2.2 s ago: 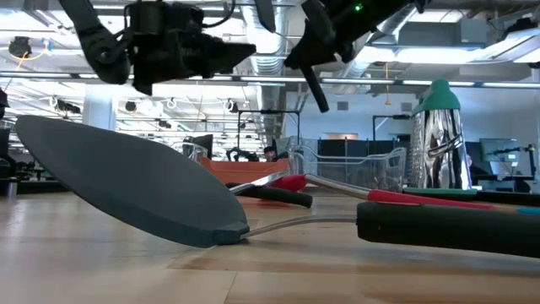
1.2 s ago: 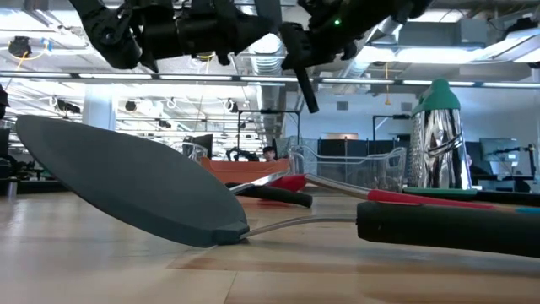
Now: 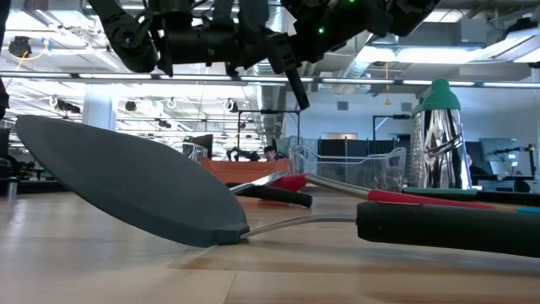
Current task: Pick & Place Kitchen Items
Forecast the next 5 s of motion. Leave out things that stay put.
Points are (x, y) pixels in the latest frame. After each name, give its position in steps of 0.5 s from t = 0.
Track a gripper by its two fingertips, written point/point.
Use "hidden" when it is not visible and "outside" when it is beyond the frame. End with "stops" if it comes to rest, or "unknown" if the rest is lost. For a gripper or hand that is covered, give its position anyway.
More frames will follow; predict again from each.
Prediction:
black rectangular spatula: (274, 47) (275, 50) (275, 51) (269, 52) (255, 51) (217, 49) (192, 64) (179, 91) (166, 119) (156, 141) (152, 154)
robot's left gripper: (281, 47)/(287, 39) (282, 46)/(286, 40) (285, 41)/(285, 41) (284, 46)/(284, 46) (270, 45)/(270, 45) (221, 53)/(221, 52) (196, 79)/(196, 79) (182, 117)/(182, 117) (154, 142)/(154, 142) (153, 144)/(153, 144) (151, 168)/(151, 168)
robot's right gripper: (273, 63)/(280, 60) (274, 67)/(281, 64) (274, 67)/(281, 64) (281, 62)/(301, 49) (324, 47)/(332, 42) (346, 80)/(346, 80) (348, 97)/(348, 97) (347, 103)/(347, 103) stops

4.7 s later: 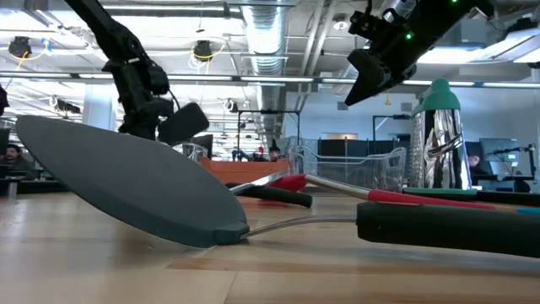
black rectangular spatula: (154, 147) (151, 159) (148, 166) stops
robot's left gripper: (152, 154)/(152, 154) (151, 170)/(151, 170) (153, 155)/(157, 155) (162, 121)/(168, 119) (187, 73)/(188, 71) (197, 26)/(197, 26) (192, 44)/(192, 44) (192, 33)/(191, 33) stops

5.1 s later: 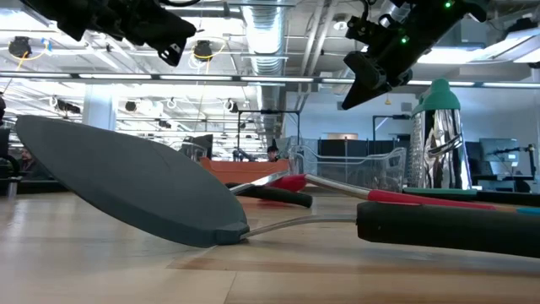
robot's right gripper: (343, 106)/(343, 106) (343, 107)/(343, 107) (322, 82)/(322, 82) outside outside (398, 75)/(398, 75) (391, 118)/(391, 118) (426, 117)/(412, 138) (482, 152)/(452, 168) (471, 211)/(446, 214) (479, 264)/(450, 253)

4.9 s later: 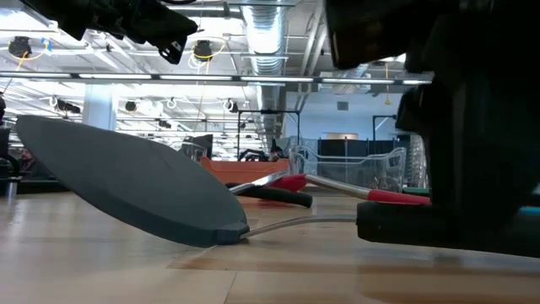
round gray spatula with black handle: (278, 201) (290, 200) (285, 182) (283, 153) (284, 106) (287, 30) (291, 17) (293, 13) (296, 9) stops
robot's left gripper: (195, 27)/(195, 27) (195, 28)/(194, 28) (194, 27)/(194, 27) (184, 1)/(184, 1) outside outside outside outside outside outside outside
robot's right gripper: (471, 239)/(445, 235) (469, 253)/(454, 248) (464, 246)/(452, 243) (426, 181)/(417, 183) (380, 139)/(377, 142) (326, 62)/(334, 64) (294, 38)/(304, 38) (291, 30)/(302, 29) (295, 12)/(306, 11) (294, 12)/(305, 12) (292, 20)/(303, 18)

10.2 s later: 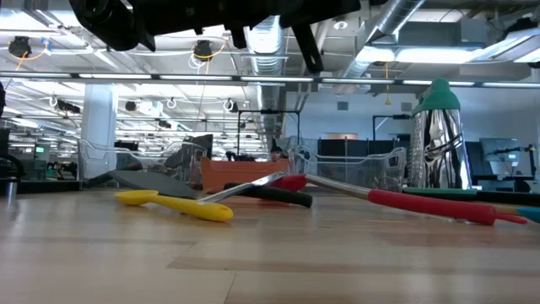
round gray spatula with black handle: (294, 13) (289, 21) (260, 32) (221, 32) (211, 42) (212, 49) (214, 62) (214, 61) (217, 57) (215, 41) (199, 35)
robot's left gripper: outside (295, 14)/(295, 12) (265, 34)/(265, 32) (220, 39)/(219, 37) (209, 50)/(208, 49) (207, 60)/(207, 59) (206, 77)/(205, 75) (211, 77)/(207, 69) (239, 42)/(235, 33) outside outside
robot's right gripper: (283, 25)/(304, 23) outside outside outside (287, 1)/(303, 7) outside (246, 1)/(249, 4) (247, 4)/(247, 4) (251, 2)/(251, 2) outside (231, 5)/(231, 5)

